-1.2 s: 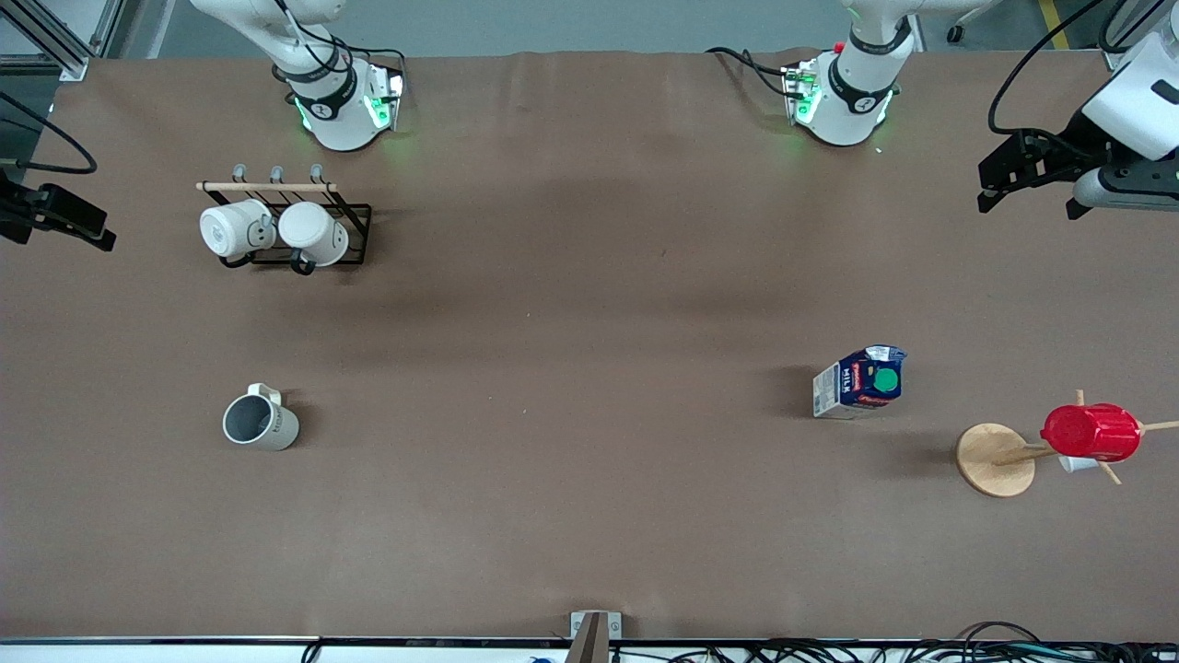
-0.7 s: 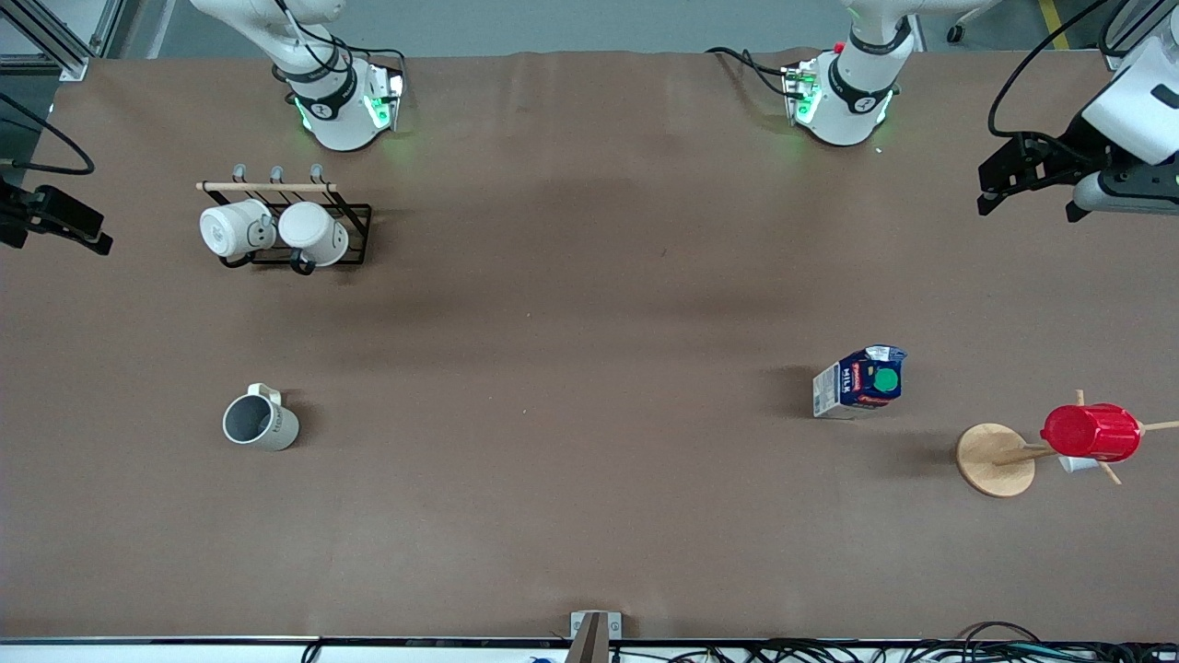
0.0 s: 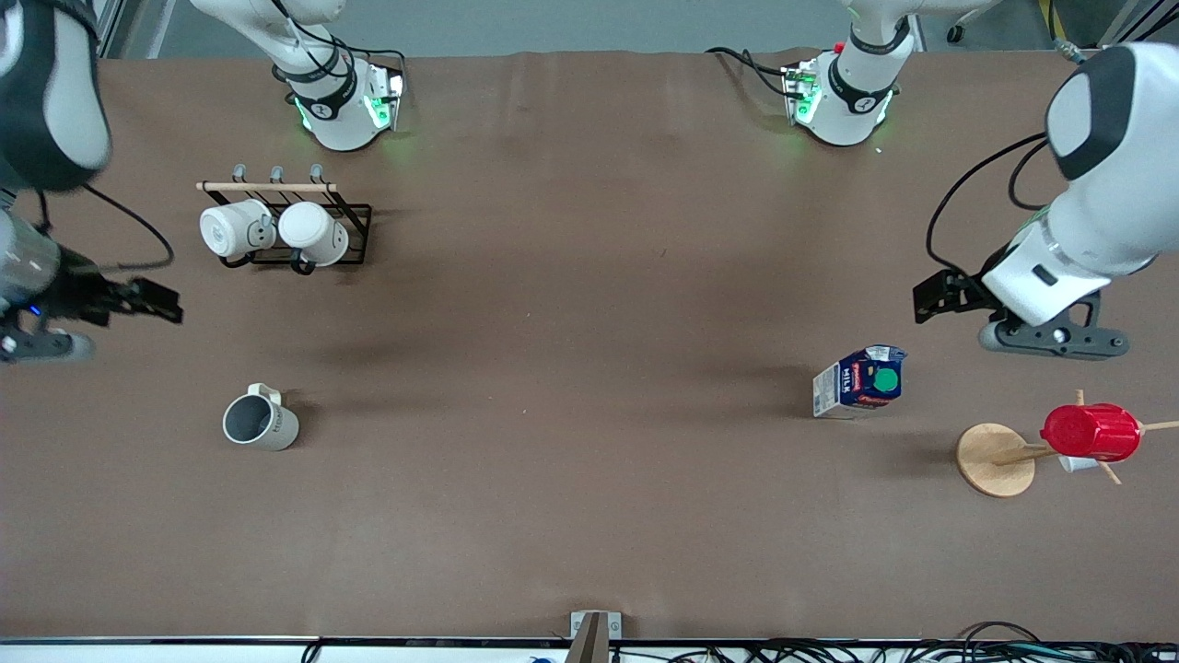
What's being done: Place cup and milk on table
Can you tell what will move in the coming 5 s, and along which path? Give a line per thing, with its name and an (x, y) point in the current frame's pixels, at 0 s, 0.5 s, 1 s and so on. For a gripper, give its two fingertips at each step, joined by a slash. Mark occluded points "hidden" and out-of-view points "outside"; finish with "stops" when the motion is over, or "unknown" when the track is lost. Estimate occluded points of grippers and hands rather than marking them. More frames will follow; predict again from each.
grey mug: (260, 418) (260, 418) (260, 418) (261, 417) (271, 412) (318, 399) (486, 371) (578, 354) (586, 363) stops
blue milk carton: (858, 383) (858, 383) (858, 383) (858, 383) (860, 384) (867, 386) (864, 381) (855, 378) (849, 376) (807, 370) (727, 356)
robot's left gripper: (922, 316)/(991, 322) (863, 347)/(924, 350) (857, 359)/(913, 363) (859, 369)/(891, 372) (866, 374)/(887, 376) (875, 374)/(897, 376) (871, 370)/(894, 372) (866, 366)/(889, 368) (860, 365)/(883, 366) (818, 358)/(841, 358) (735, 346)/(756, 344)
robot's right gripper: (112, 320)/(178, 318) (178, 409)/(234, 400) (207, 428)/(260, 416) (224, 424)/(259, 415) (240, 419)/(242, 419) (292, 404)/(295, 404) (468, 369)/(470, 370) (556, 351)/(558, 351) (563, 358)/(568, 359) (552, 355)/(585, 364) (412, 355)/(467, 380)

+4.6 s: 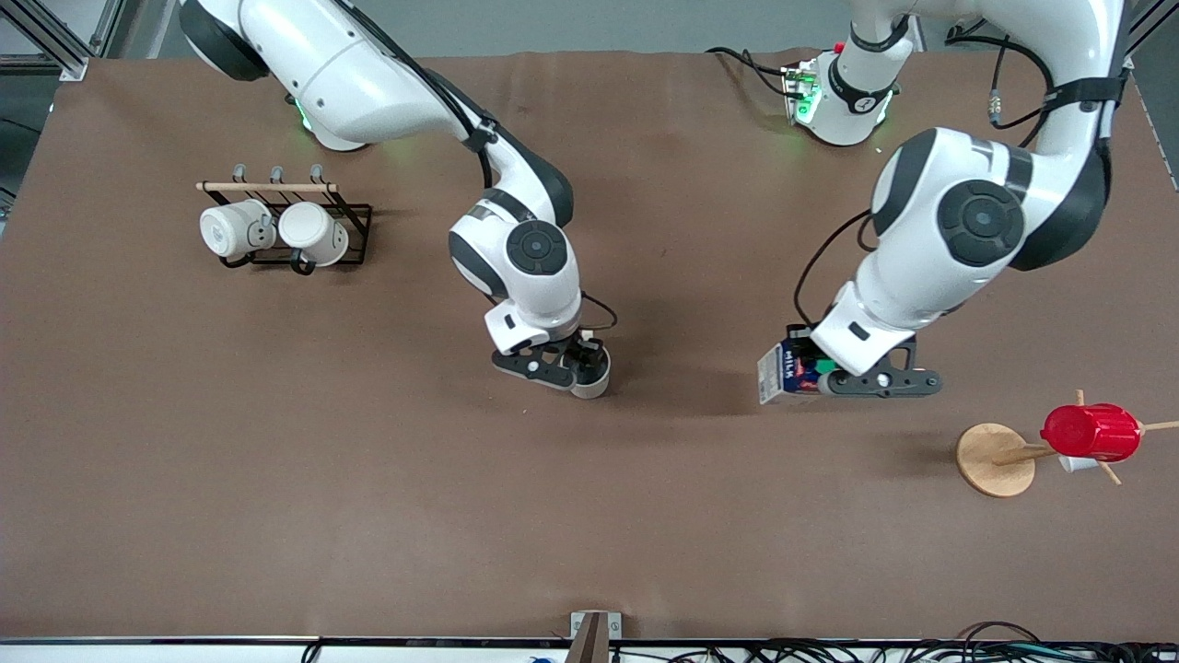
blue milk carton: (798, 368) (715, 354) hidden hidden hidden hidden (636, 341) stops
robot's left gripper: (807, 357)/(829, 357) (715, 342)/(736, 339) (658, 338)/(677, 336) (635, 335)/(654, 334) (631, 341)/(651, 340) (621, 351)/(652, 346) (621, 346)/(678, 336) (803, 317)/(879, 308) (940, 256)/(1025, 256) (971, 192)/(1054, 195) (996, 193)/(1081, 194)
robot's right gripper: (542, 354)/(582, 366) (363, 355)/(421, 381) (142, 324)/(213, 343) (25, 249)/(103, 257) (31, 251)/(108, 259) stops

